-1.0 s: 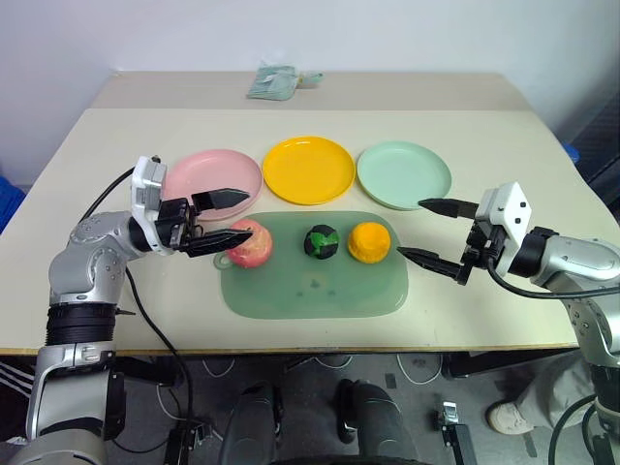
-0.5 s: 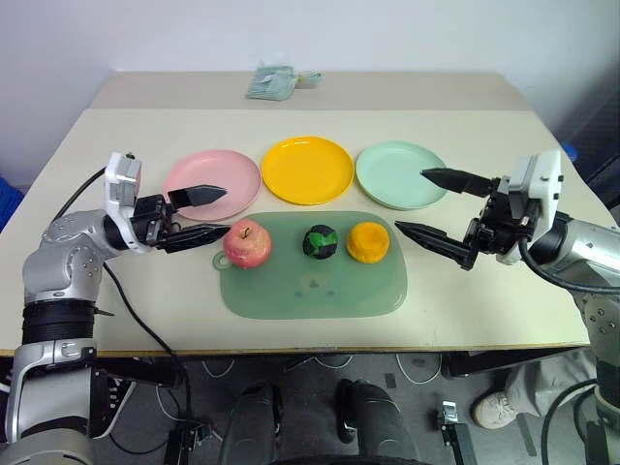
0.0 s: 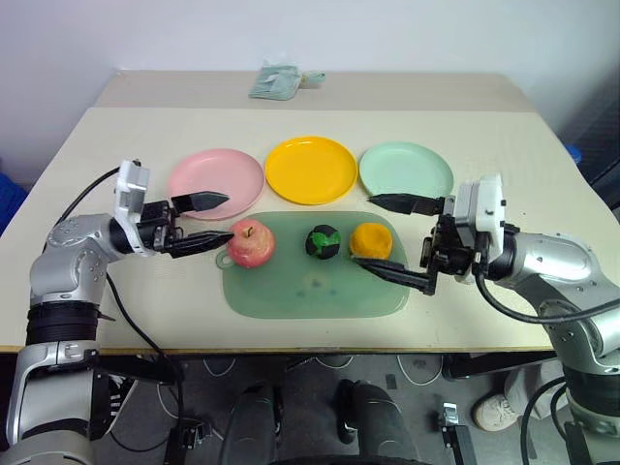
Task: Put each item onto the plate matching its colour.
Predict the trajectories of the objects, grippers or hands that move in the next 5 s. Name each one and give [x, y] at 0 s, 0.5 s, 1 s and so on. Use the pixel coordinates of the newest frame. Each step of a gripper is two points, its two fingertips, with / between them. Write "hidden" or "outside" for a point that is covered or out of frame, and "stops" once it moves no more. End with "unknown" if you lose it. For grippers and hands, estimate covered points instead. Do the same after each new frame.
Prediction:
red apple: [249, 243] [249, 243] [255, 250] [235, 173] [205, 176] [203, 177] [200, 177] stops
dark mangosteen with green leaves: [322, 242] [322, 242] [322, 242] [322, 242] [322, 242] [321, 242] [317, 242] [317, 237] [320, 209] [323, 181] [374, 163]
left gripper: [230, 198]/[234, 234] [252, 210]/[260, 247] [264, 224]/[271, 255] [227, 150]/[254, 169] [192, 149]/[223, 158] [199, 140]/[224, 164] [230, 199]/[232, 235] [231, 200]/[233, 236] [231, 188]/[237, 223] [231, 176]/[241, 211] [235, 169]/[256, 195]
right gripper: [367, 200]/[351, 258] [357, 201]/[342, 265] [359, 202]/[342, 264] [379, 139]/[344, 192] [362, 150]/[330, 199] [349, 176]/[323, 219] [319, 202]/[298, 244] [315, 208]/[296, 246] [318, 185]/[301, 218] [322, 162]/[306, 190] [370, 146]/[359, 165]

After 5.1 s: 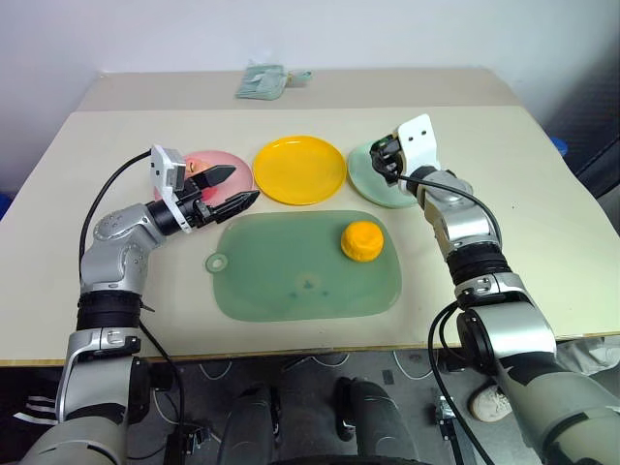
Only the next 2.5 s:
dark mangosteen with green leaves: [387, 160] [390, 172] stops
round yellow-orange cake: [362, 241] [367, 242] [364, 240] [354, 230] [316, 190] [302, 176]
left gripper: [236, 168]/[260, 192] [246, 194]/[246, 227] [243, 195]/[246, 229] [237, 189]/[246, 220] [214, 172]/[240, 193] [209, 168]/[240, 186]
right gripper: [382, 142]/[372, 160] [394, 111]/[358, 135] [380, 187]/[347, 222] [361, 210]/[337, 243] [326, 176]/[304, 201] [315, 160]/[294, 175]

